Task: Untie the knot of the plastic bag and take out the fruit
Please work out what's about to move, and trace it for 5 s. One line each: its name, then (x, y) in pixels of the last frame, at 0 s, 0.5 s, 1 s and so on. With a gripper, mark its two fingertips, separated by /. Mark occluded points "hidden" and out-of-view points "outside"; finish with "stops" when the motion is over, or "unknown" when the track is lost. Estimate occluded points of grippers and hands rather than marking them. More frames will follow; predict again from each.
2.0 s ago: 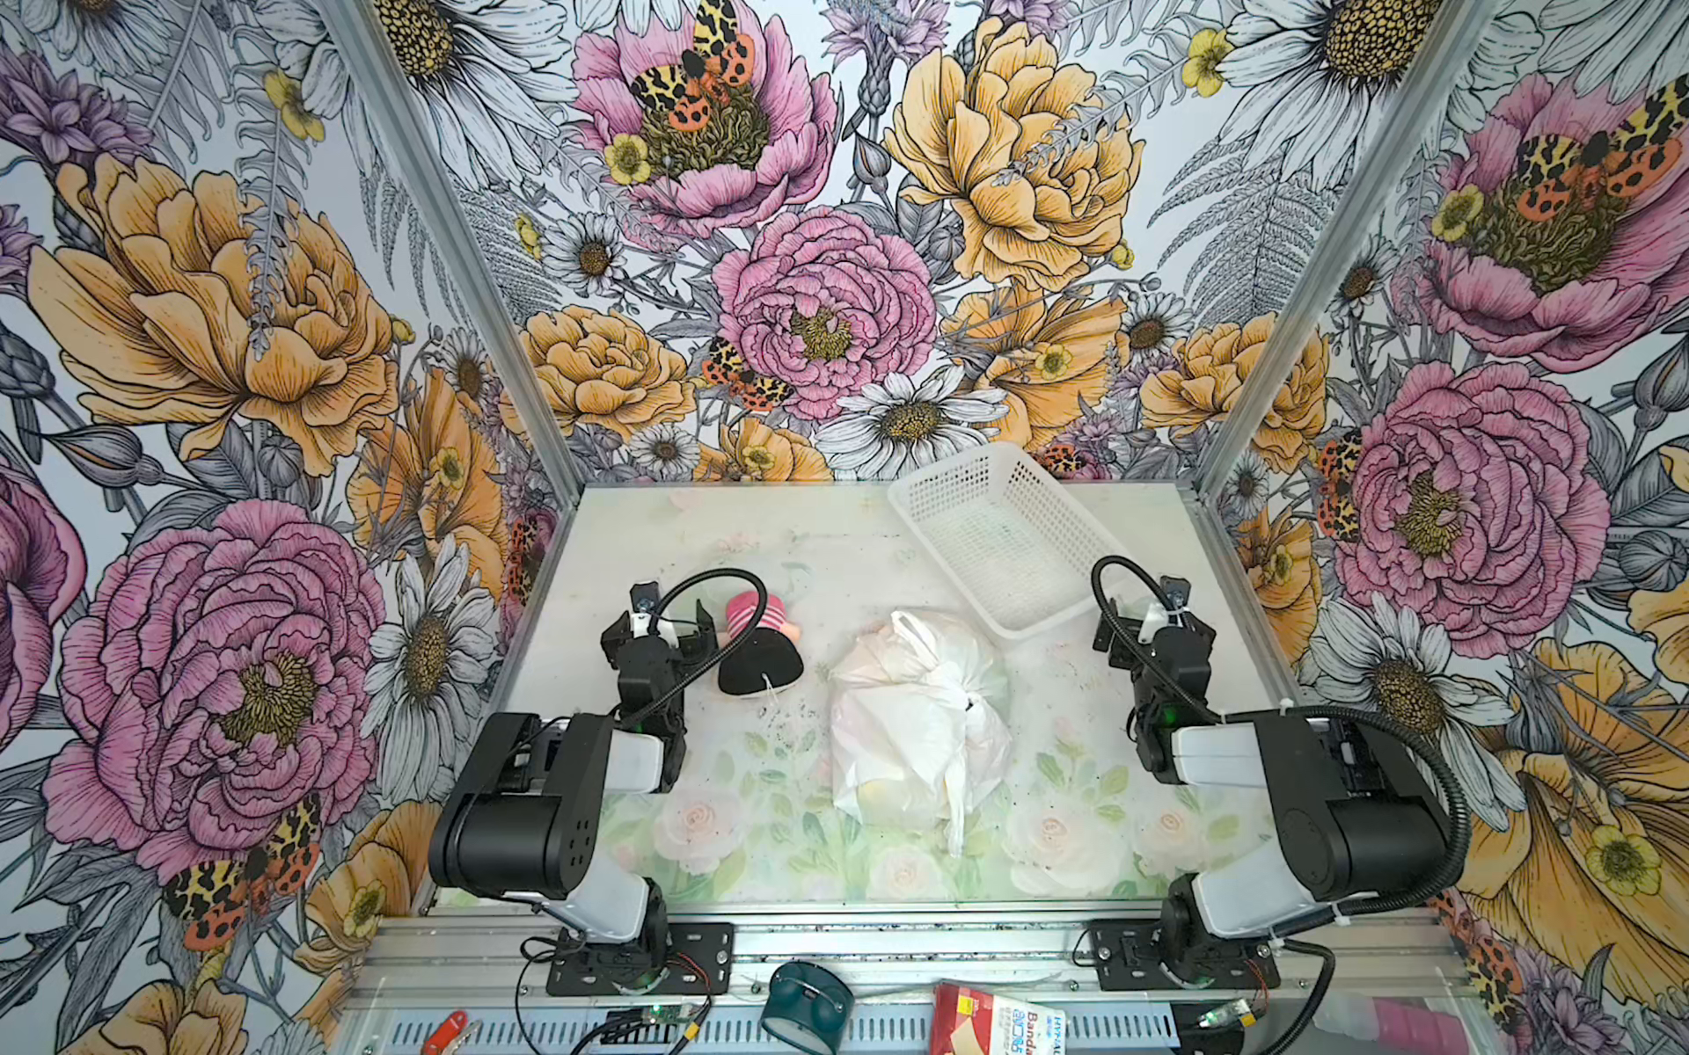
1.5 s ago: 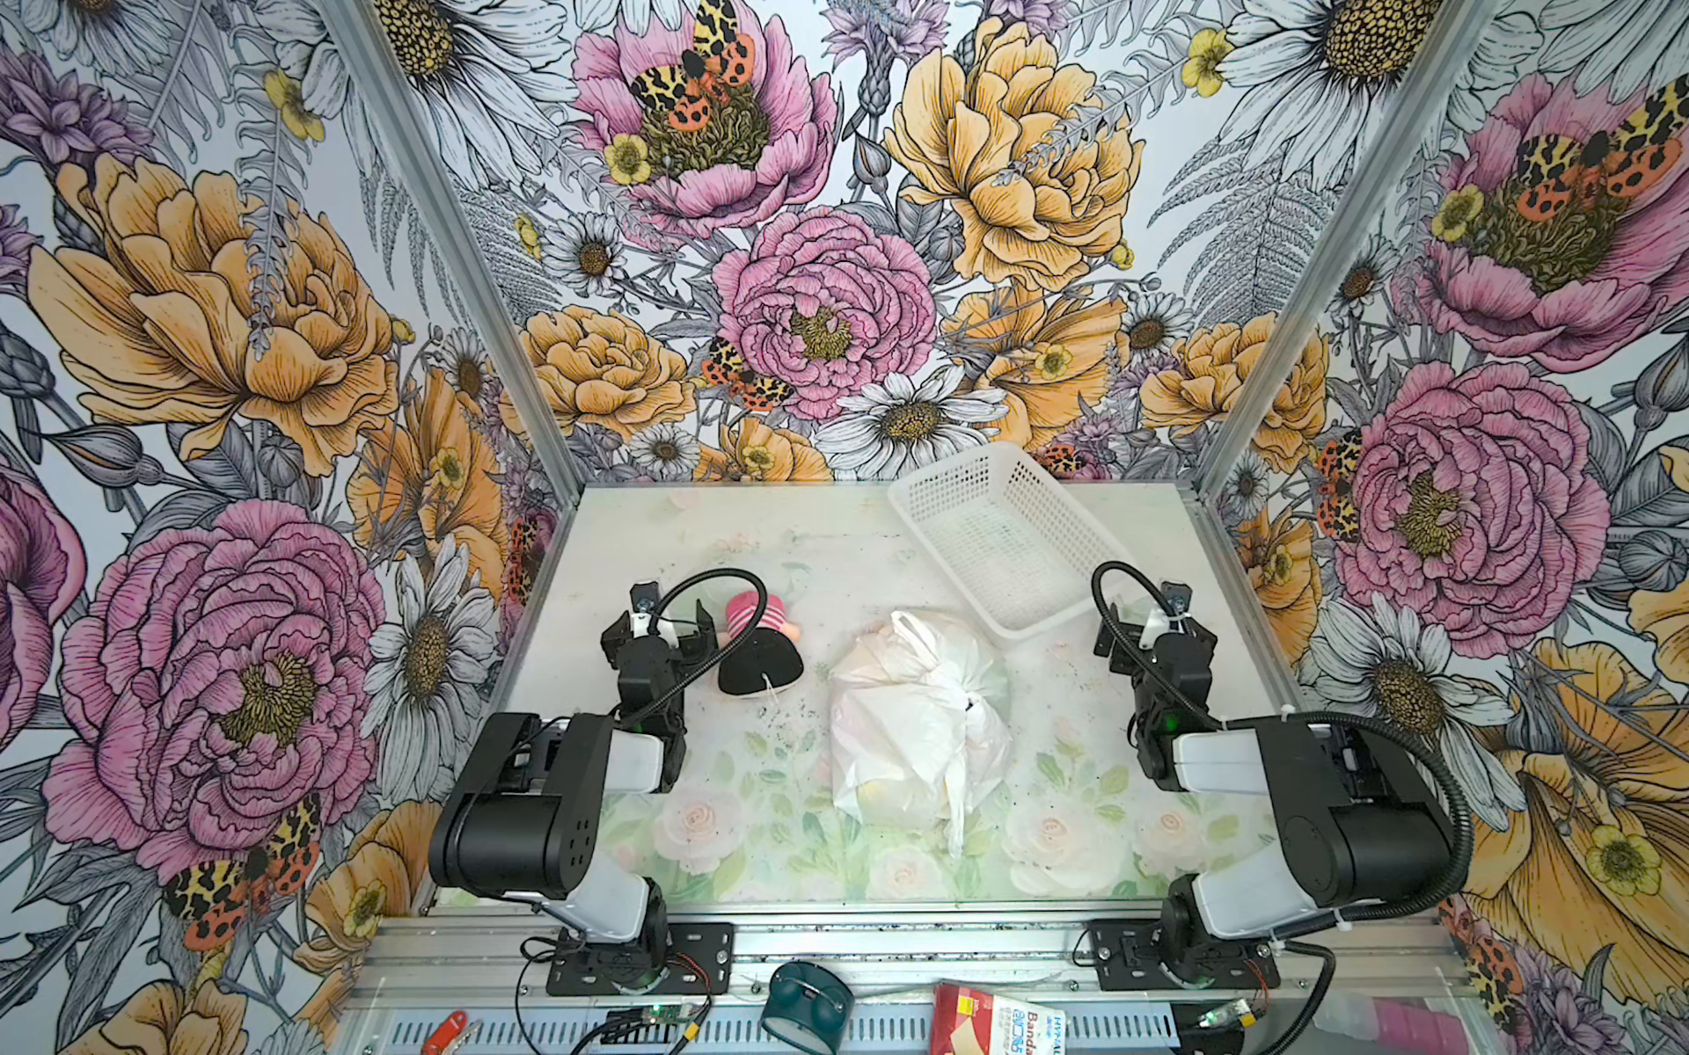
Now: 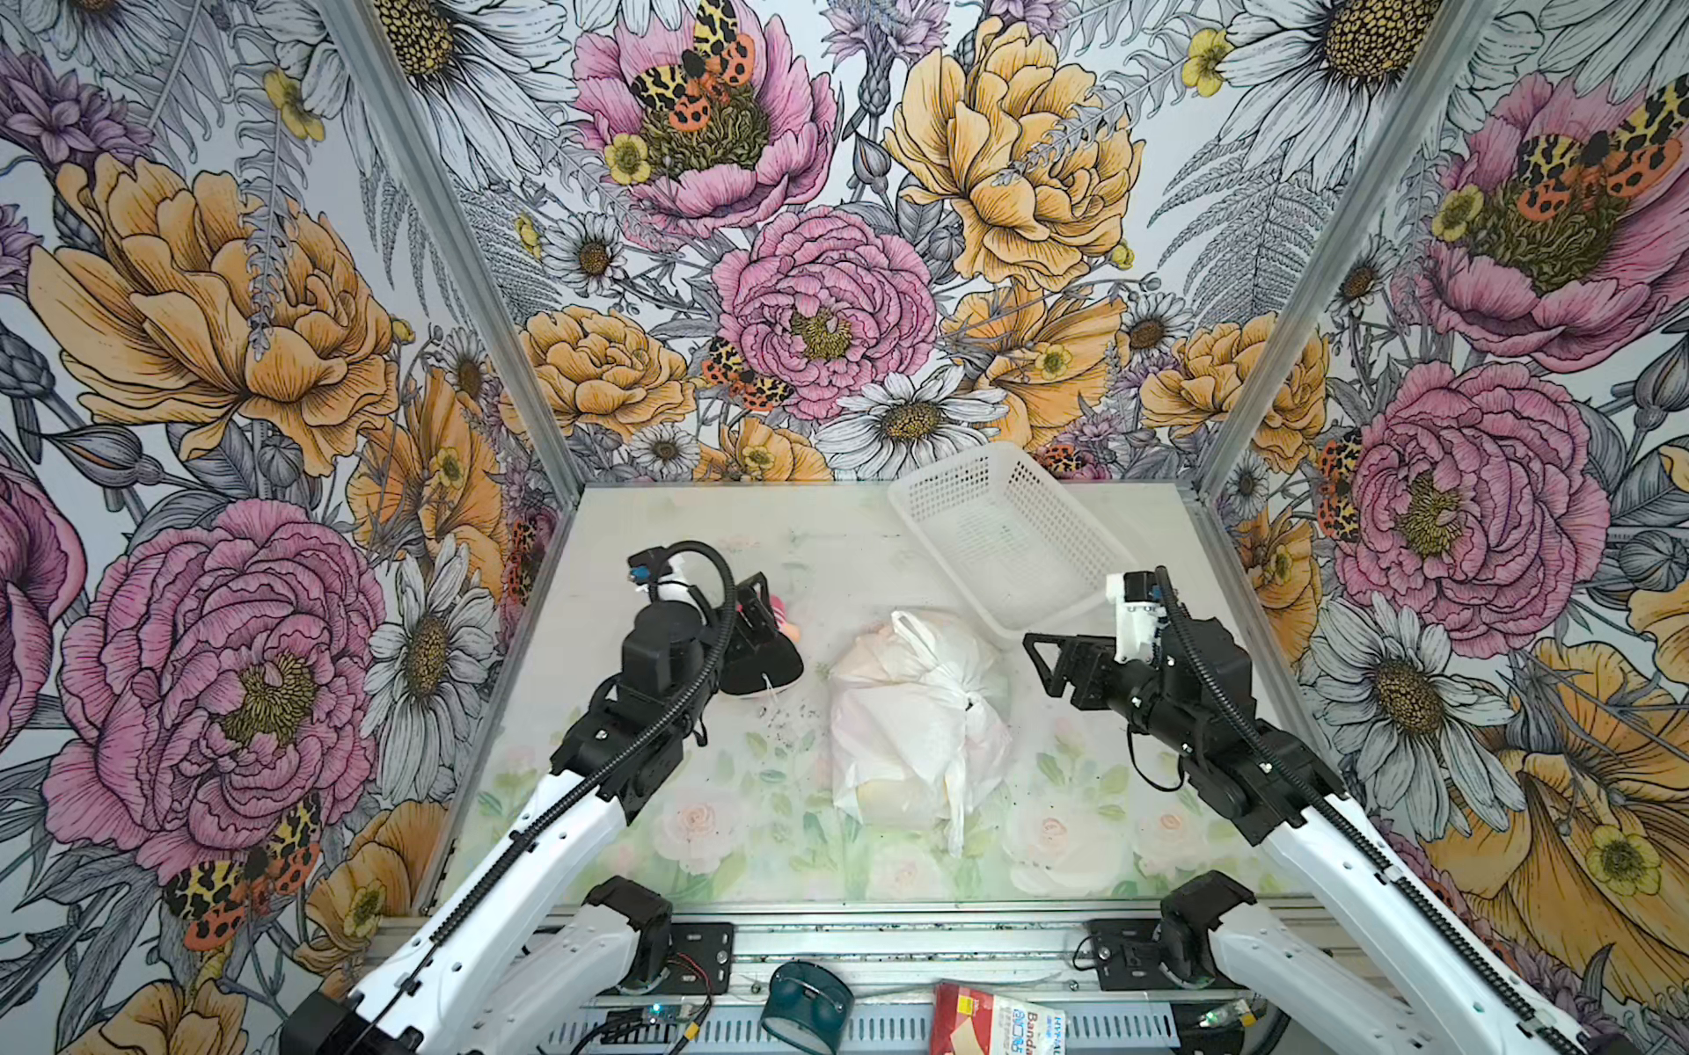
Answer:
robot's left gripper: (698, 603)/(762, 579) (743, 614)/(809, 605) (802, 617)/(865, 620) (891, 721)/(961, 742) (904, 739)/(961, 749) (883, 731)/(946, 739) (893, 671)/(896, 671) (905, 695)/(907, 696) (909, 712)/(911, 713) (925, 678)/(927, 679) (917, 669)/(919, 670)
robot's right gripper: (1027, 638)/(1074, 641) (1025, 650)/(1070, 647) (984, 687)/(1021, 679) (975, 695)/(1011, 692) (983, 704)/(1011, 705) (976, 709)/(1000, 709) (979, 740)/(980, 740) (984, 729)/(1017, 728) (980, 728)/(1014, 726) (1016, 715)/(1017, 715) (1039, 717)/(1041, 717)

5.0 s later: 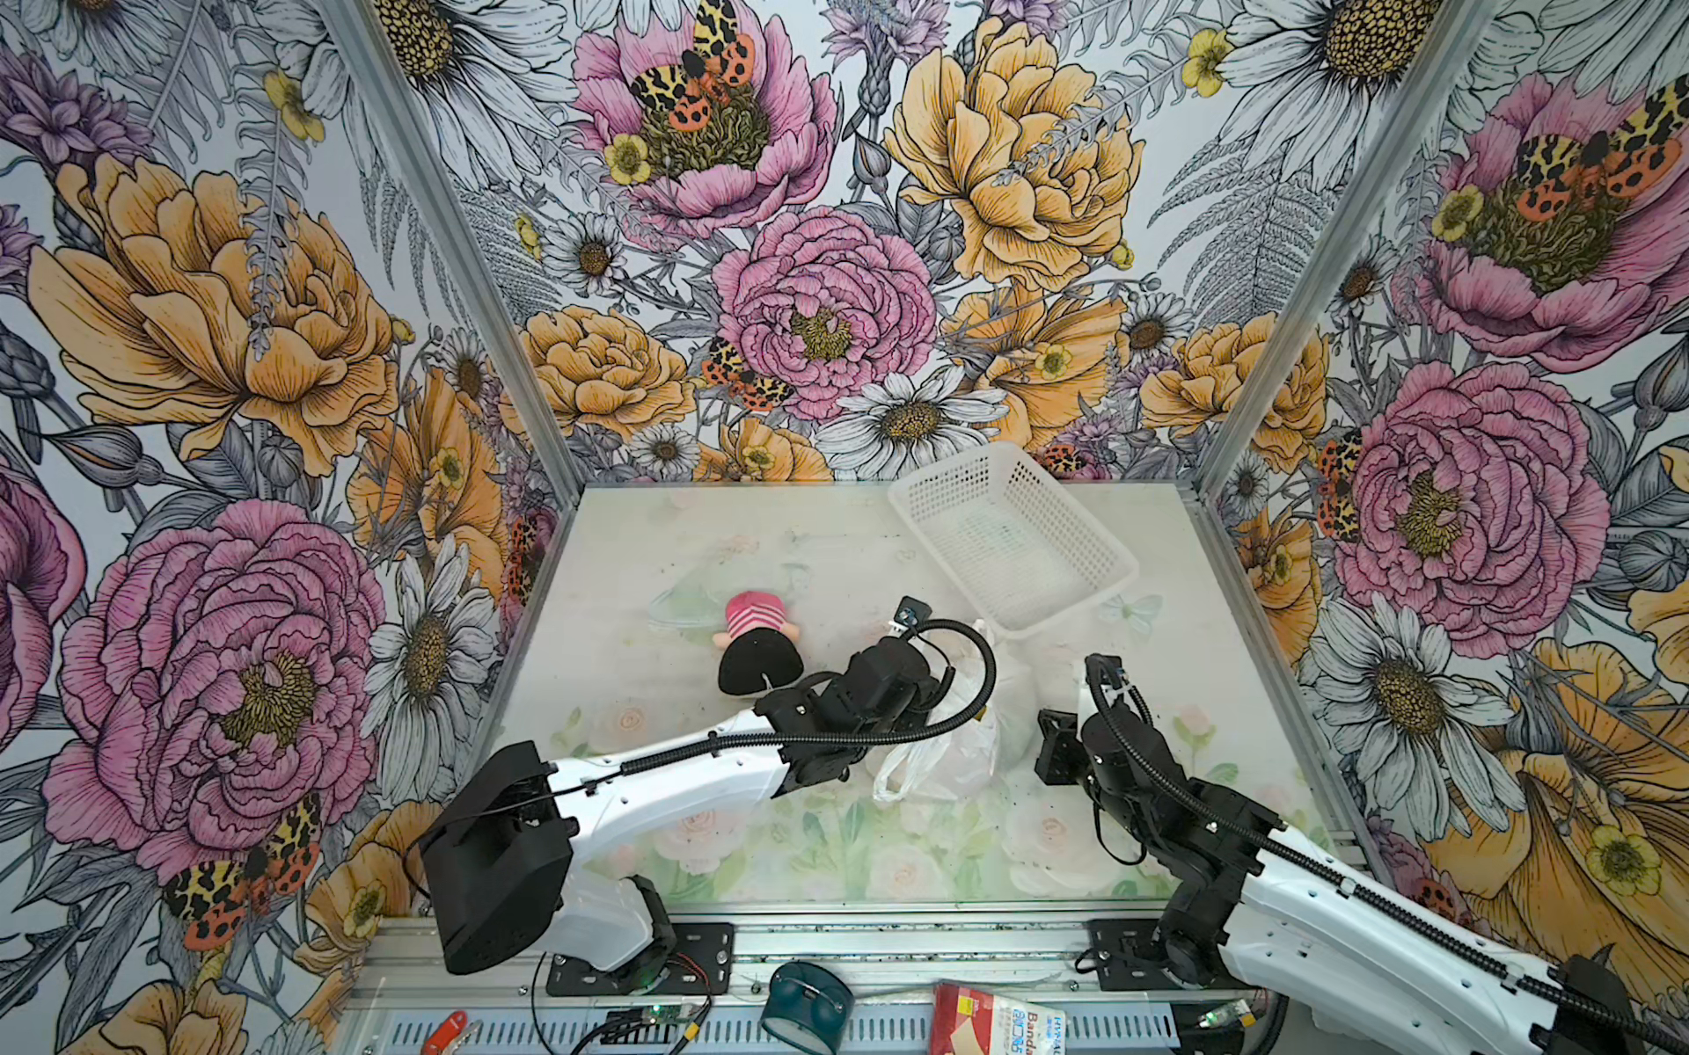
robot's left gripper: (917, 669)/(919, 670) (921, 672)/(923, 673) (923, 673)/(925, 674) (910, 662)/(912, 663) (881, 654)/(882, 655) (851, 645)/(853, 645) (845, 645)/(847, 645) (846, 645)/(848, 645) (855, 651)/(857, 652) (853, 650)/(855, 650) (841, 649)/(843, 650)
robot's right gripper: (1039, 717)/(1041, 717) (980, 713)/(1035, 709) (1010, 697)/(1011, 697) (1039, 702)/(1039, 702) (1055, 710)/(1056, 710) (1076, 719)/(1076, 719) (1079, 719)/(1084, 721) (1033, 704)/(1080, 706) (957, 751)/(1015, 723) (1020, 724)/(1021, 724) (1039, 723)/(1040, 723)

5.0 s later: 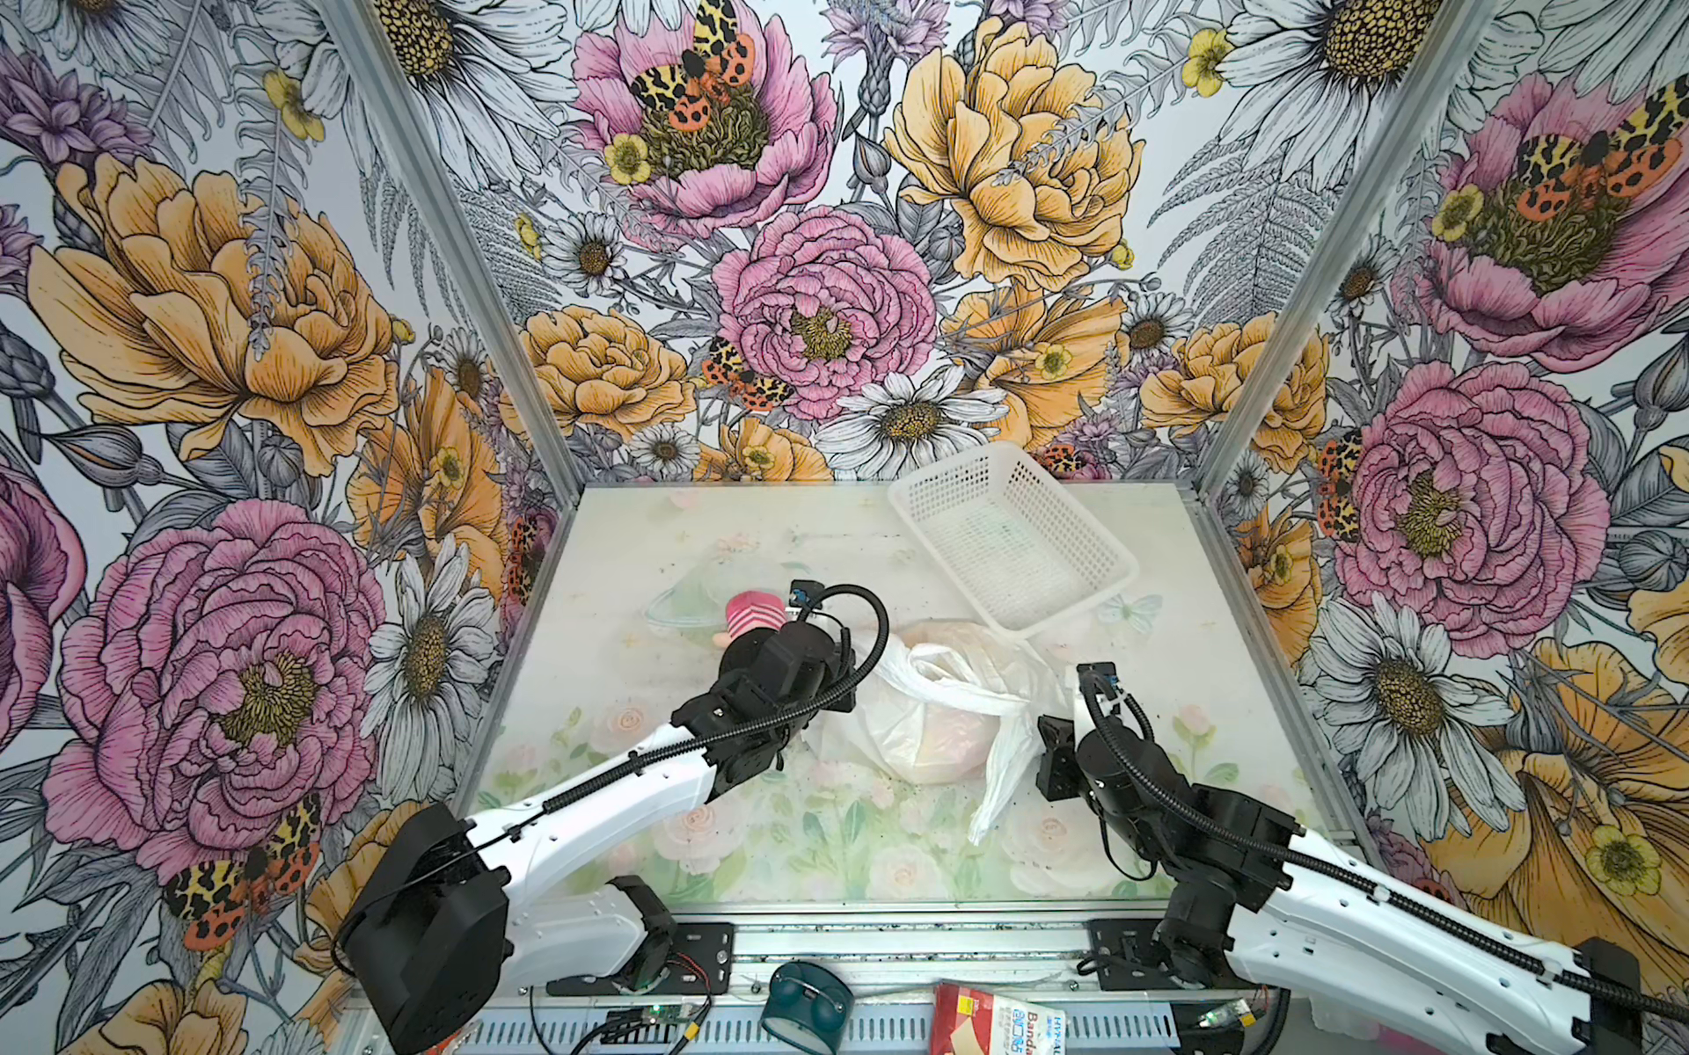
white plastic bag: (934, 704) (926, 704) (924, 704) (926, 704) (921, 709) (925, 696) (892, 699) (884, 699) (881, 699) (894, 693) (893, 707)
yellow banana: hidden hidden hidden hidden hidden (940, 659) (892, 659) (889, 662) (895, 662) (921, 662) (901, 678)
robot's left gripper: (841, 649)/(843, 650) (820, 647)/(822, 647) (808, 650)/(838, 650) (854, 648)/(928, 679) (912, 658)/(974, 706) (891, 629)/(893, 630) (805, 611)/(807, 611) (812, 620)/(815, 620) (810, 618)/(812, 618) (788, 568)/(790, 568) (784, 547)/(786, 547)
robot's right gripper: (1039, 723)/(1040, 723) (976, 753)/(1030, 732) (991, 741)/(992, 741) (1013, 722)/(1014, 722) (1014, 724)/(1014, 724) (1029, 716)/(1029, 716) (1018, 688)/(1070, 678) (934, 772)/(996, 735) (972, 743)/(974, 743) (1027, 605)/(1028, 605) (1007, 558)/(1008, 558)

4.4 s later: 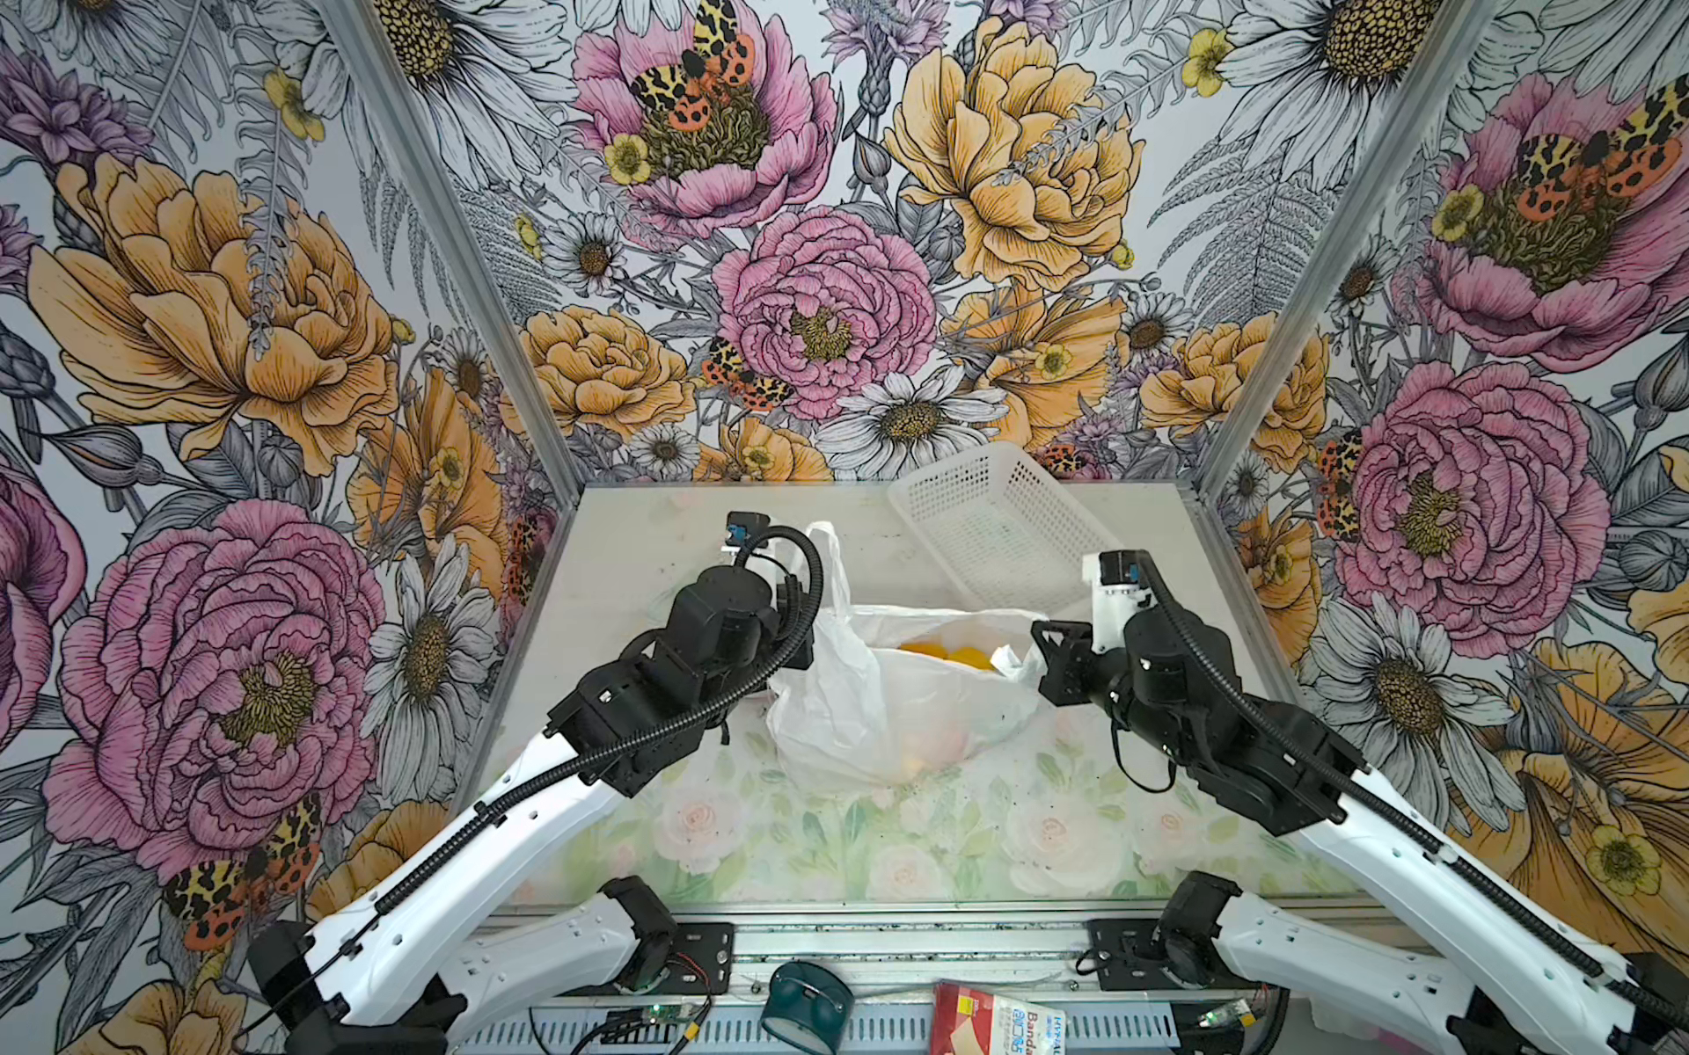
white plastic bag: (895, 691) (893, 705) (894, 720) (887, 720) (885, 718) (884, 717) (884, 717) (885, 720) (886, 725) (882, 723) (859, 692)
yellow banana: (924, 659) (904, 676) (892, 691) (889, 688) (889, 687) (889, 686) (889, 686) (889, 687) (887, 688) (886, 686) (881, 659)
golden-orange oblong fruit: (963, 659) (936, 667) hidden (911, 670) (916, 665) (918, 662) (918, 662) (918, 667) (918, 675) hidden (932, 662)
robot's left gripper: (797, 588)/(799, 588) (779, 526)/(781, 525) (769, 683)/(804, 684) (674, 548)/(767, 552) (728, 439)/(814, 459) (777, 543)/(835, 569) (830, 569)/(880, 610) (855, 595)/(902, 644) (903, 623)/(945, 686) (868, 614)/(911, 668) (874, 595)/(876, 596)
robot's right gripper: (1031, 627)/(1032, 627) (1006, 551)/(1007, 551) (1030, 679)/(1031, 679) (1028, 676)/(1029, 676) (1030, 665)/(1031, 665) (1026, 666)/(1027, 666) (1027, 670)/(1028, 670) (1027, 670)/(1028, 670) (1001, 668)/(1002, 668) (1012, 656)/(1012, 656) (1012, 663)/(1036, 654)

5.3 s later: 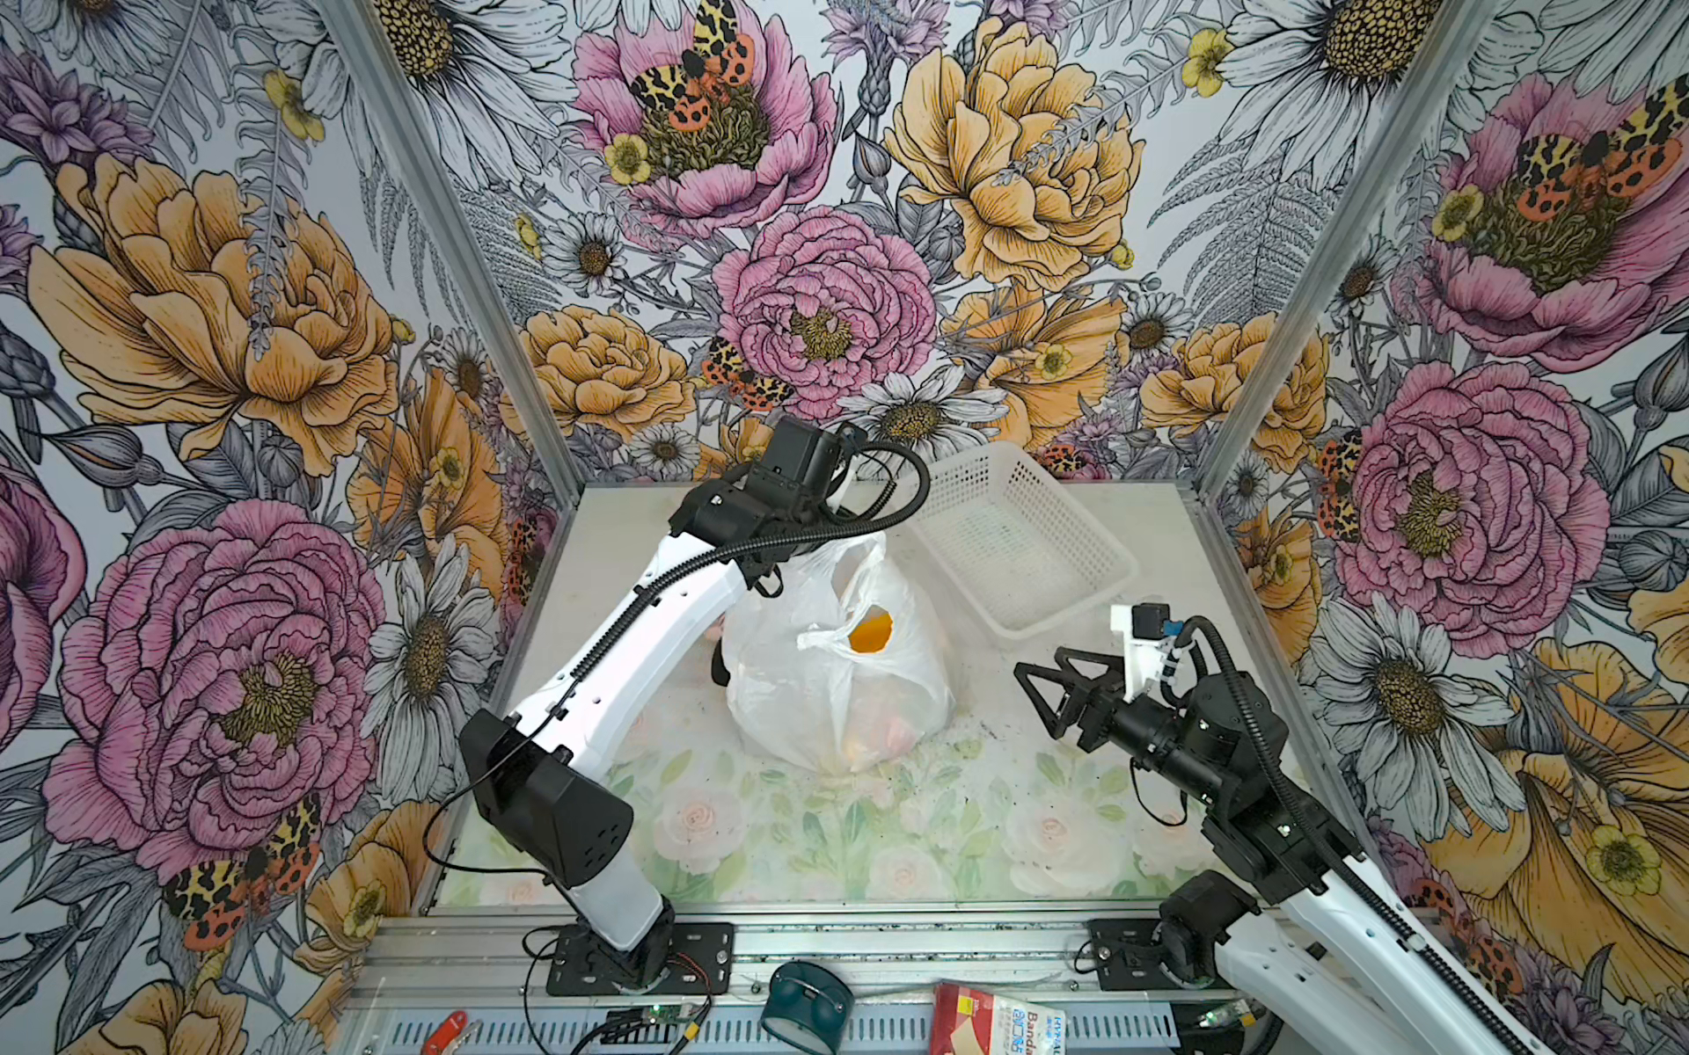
white plastic bag: (837, 659) (796, 593) (823, 633) (839, 656) (847, 669) (855, 682) (853, 666) (846, 632) (839, 599) (871, 620) (866, 654)
orange fruit: hidden hidden hidden hidden hidden (881, 699) hidden hidden hidden (860, 622) (887, 659)
green fruit: hidden (837, 564) hidden hidden hidden (918, 680) (911, 660) (900, 627) (889, 594) (887, 599) (913, 630)
yellow banana: (868, 630) hidden hidden hidden hidden (900, 646) (891, 627) (877, 594) (863, 562) hidden hidden
yellow lemon: hidden hidden hidden hidden hidden hidden hidden hidden hidden (844, 641) (858, 678)
pink and black plush doll: (749, 636) (728, 617) hidden hidden hidden (731, 607) (731, 607) (731, 607) (731, 607) hidden hidden
robot's left gripper: (825, 519)/(827, 521) (824, 488)/(826, 489) (898, 626)/(900, 627) (886, 625)/(887, 627) (860, 596)/(894, 628) (871, 610)/(873, 612) (856, 597)/(884, 623) (854, 605)/(860, 611) (833, 465)/(835, 467) (865, 578)/(866, 580) (894, 614)/(896, 615)
robot's right gripper: (1016, 668)/(1053, 655) (989, 699)/(1024, 673) (946, 708)/(993, 680) (968, 677)/(1000, 669) (1013, 659)/(1014, 659) (1017, 685)/(1061, 664) (978, 688)/(979, 688) (1039, 662)/(1040, 662) (1006, 669)/(1055, 659) (1008, 685)/(1026, 675) (913, 702)/(933, 692)

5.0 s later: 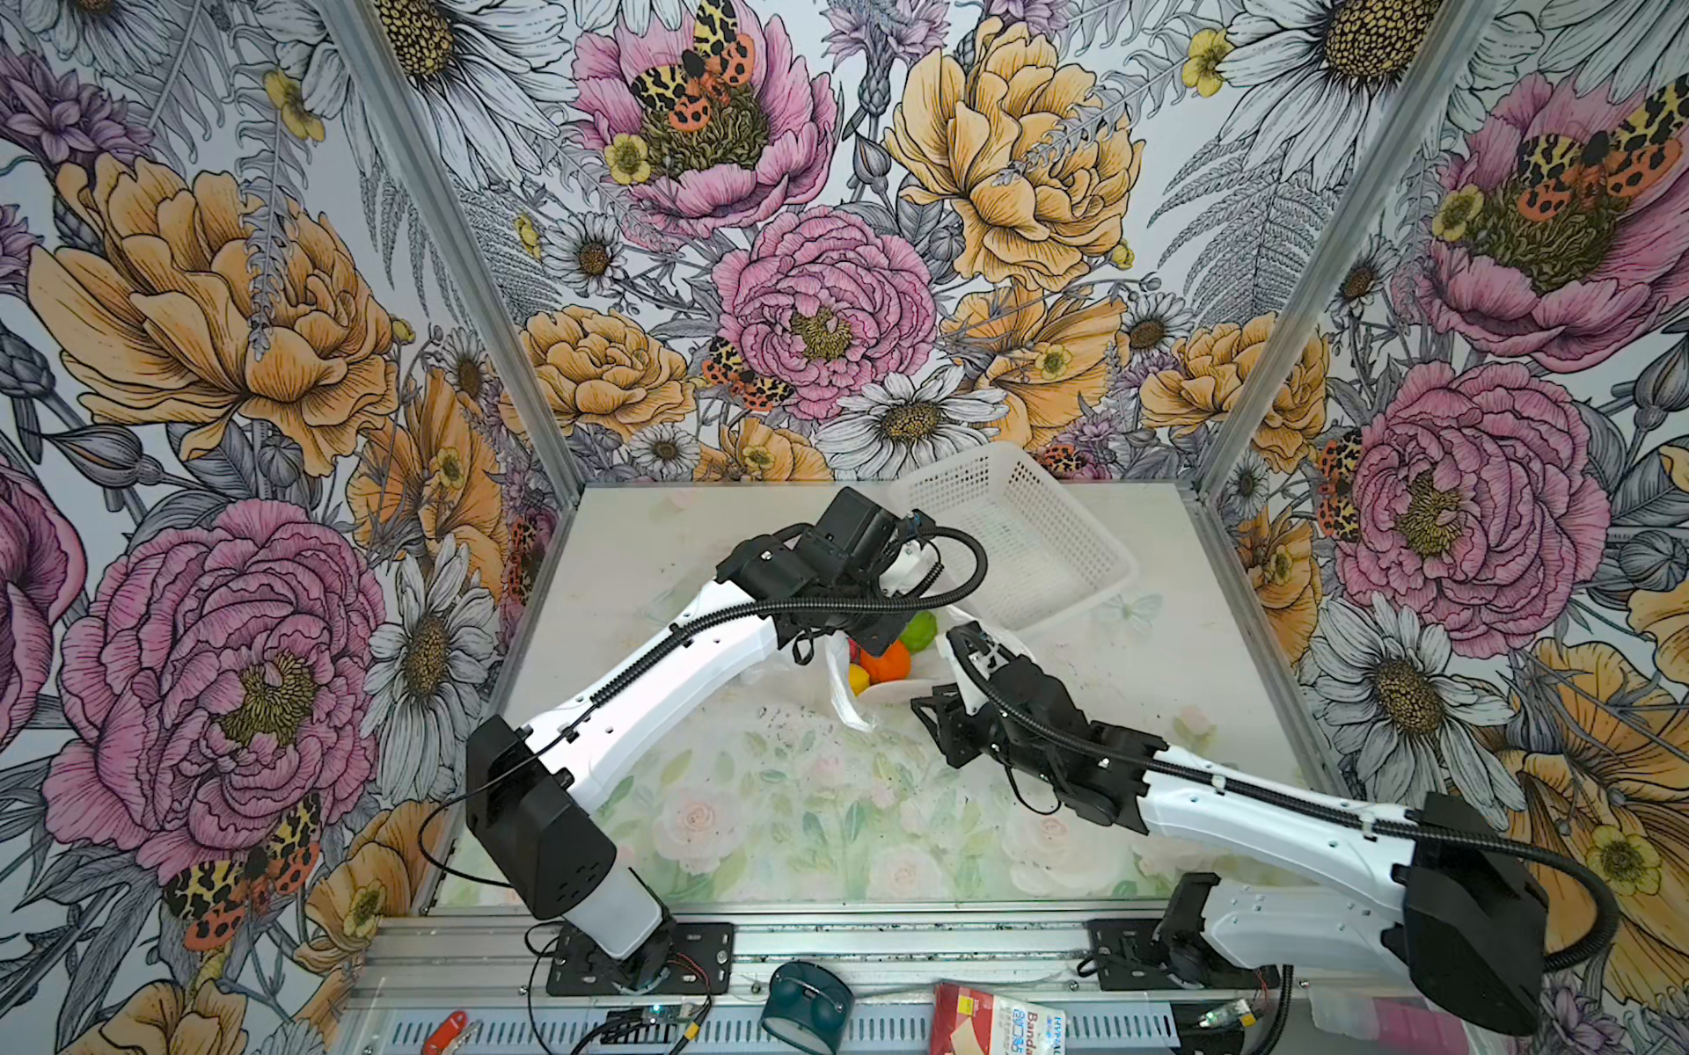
orange fruit: (887, 659) (878, 665) (877, 666) (890, 673) (886, 673) (886, 673) (895, 678) (953, 599) (1011, 520) (1046, 504) (1058, 520)
yellow lemon: (858, 678) (855, 678) (855, 680) (864, 691) (860, 691) (860, 690) (860, 683) (877, 691) (893, 698) stops
robot's left gripper: (894, 614)/(896, 615) (875, 601)/(877, 602) (857, 589)/(858, 590) (865, 595)/(866, 597) (866, 597)/(868, 598) (864, 596)/(866, 597) (866, 604)/(867, 605) (913, 614)/(915, 615) (834, 578)/(835, 579) (839, 584)/(840, 585) (850, 589)/(852, 591)
robot's right gripper: (913, 702)/(933, 692) (865, 666)/(887, 659) (848, 692)/(886, 673) (887, 731)/(929, 700) (867, 690)/(917, 666) (879, 692)/(913, 677) (881, 702)/(913, 682) (907, 728)/(933, 699) (1002, 583)/(1037, 563) (1046, 465)/(1085, 468) (1020, 568)/(1053, 573)

